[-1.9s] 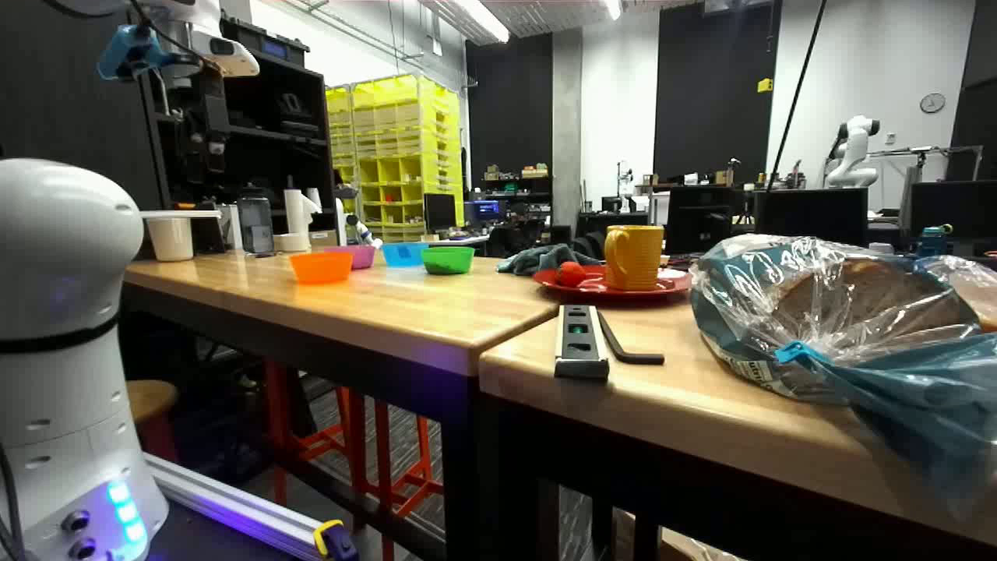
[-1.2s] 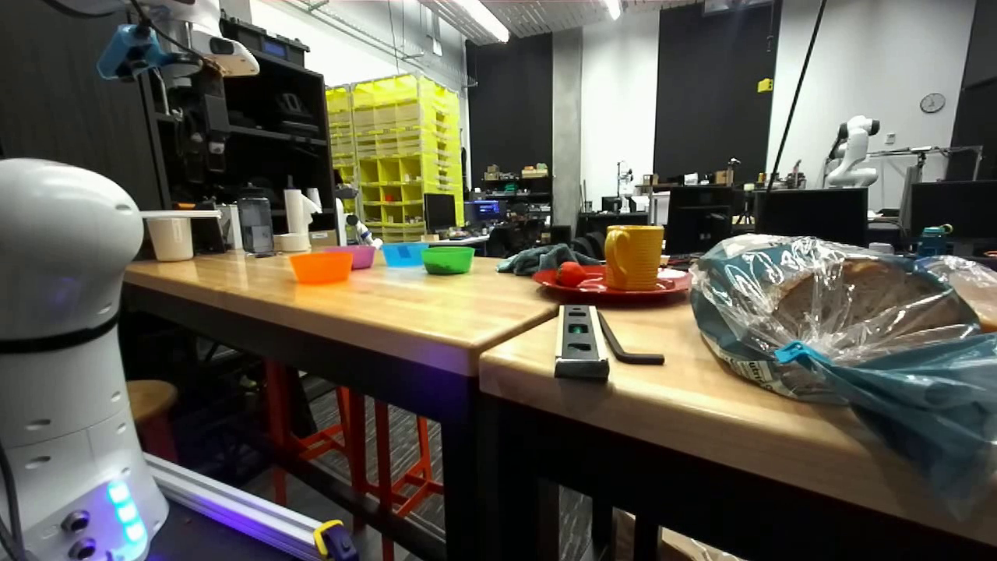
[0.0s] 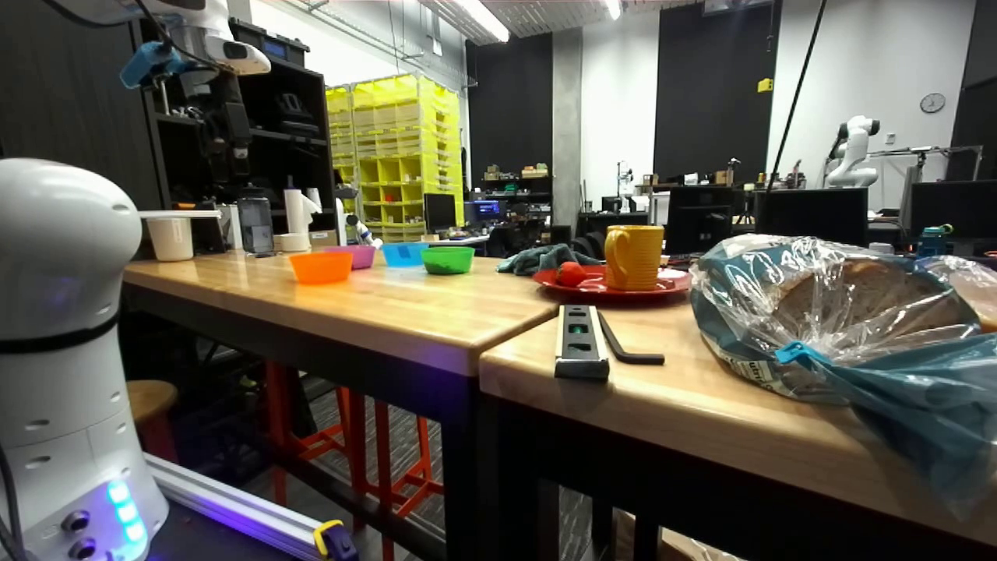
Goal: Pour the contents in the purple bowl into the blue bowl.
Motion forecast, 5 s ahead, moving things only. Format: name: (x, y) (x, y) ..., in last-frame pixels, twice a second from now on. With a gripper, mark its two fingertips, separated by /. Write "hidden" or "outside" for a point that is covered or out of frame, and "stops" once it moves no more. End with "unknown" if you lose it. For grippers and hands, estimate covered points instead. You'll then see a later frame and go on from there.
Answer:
gripper: (244, 177)/(224, 183) (269, 187)/(250, 192) (292, 201)/(273, 206) (312, 209)/(293, 215) (325, 215)/(306, 220) (335, 216)/(316, 220) (335, 216)/(316, 220) (335, 217)/(316, 221) (352, 225)/(331, 228) (364, 238)/(342, 237) (366, 247)/(343, 246)

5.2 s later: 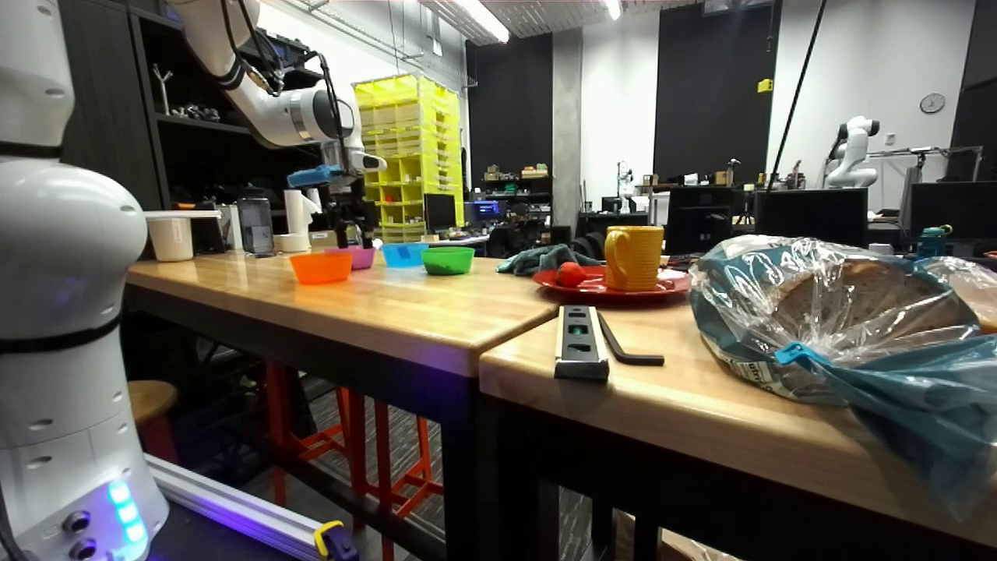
purple bowl: (351, 257) (349, 257) (344, 258) (344, 254) (345, 244) (347, 232) (352, 220) (358, 212) (366, 205) (378, 203) (392, 204)
gripper: (368, 250)/(345, 249) (371, 260)/(351, 260) (362, 264)/(357, 264) (359, 251)/(358, 251) (361, 249)/(360, 249) (361, 235)/(360, 235) (367, 219)/(366, 219) (373, 213)/(372, 213) (379, 204)/(379, 204) (398, 198)/(397, 199) (410, 196)/(409, 197)

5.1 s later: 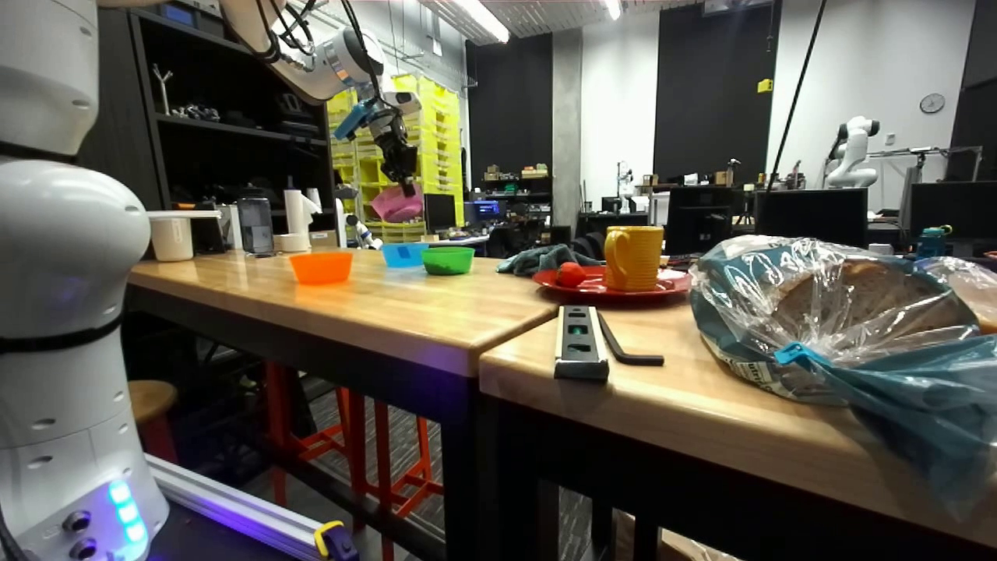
purple bowl: (396, 204) (400, 208) (405, 208) (407, 208) (407, 210) stops

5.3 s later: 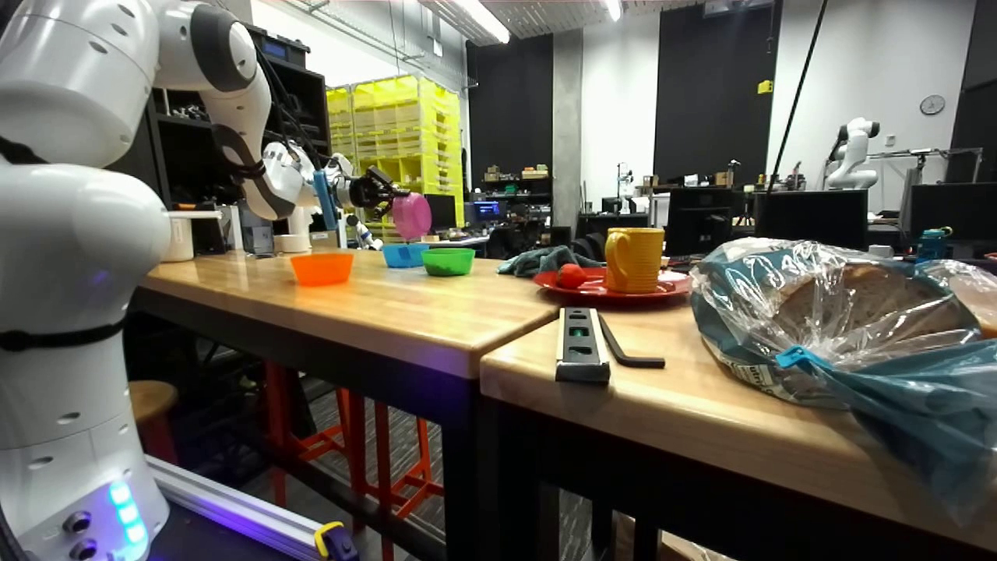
purple bowl: (411, 215) (407, 214) (401, 213) (391, 206) (382, 201) (368, 205) (353, 214) (337, 223) (325, 227) (322, 230) (323, 238)
gripper: (409, 192)/(409, 193) (403, 190)/(404, 192) (397, 190)/(398, 191) (389, 183)/(389, 184) (381, 177)/(381, 178) (371, 183)/(371, 184) (360, 196)/(359, 197) (346, 211)/(346, 211) (336, 220)/(335, 220) (334, 226)/(333, 226) (338, 238)/(338, 238)

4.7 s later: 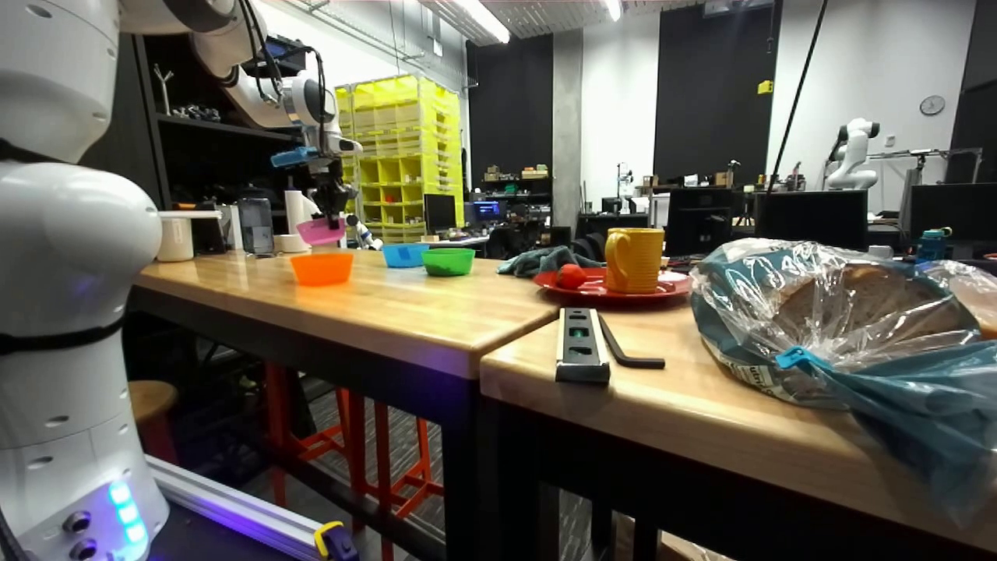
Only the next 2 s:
purple bowl: (322, 231) (324, 242) (322, 256) stops
gripper: (335, 229)/(334, 229) (338, 242)/(337, 242) (334, 252)/(333, 252) (336, 251)/(328, 250) (337, 235)/(320, 234)

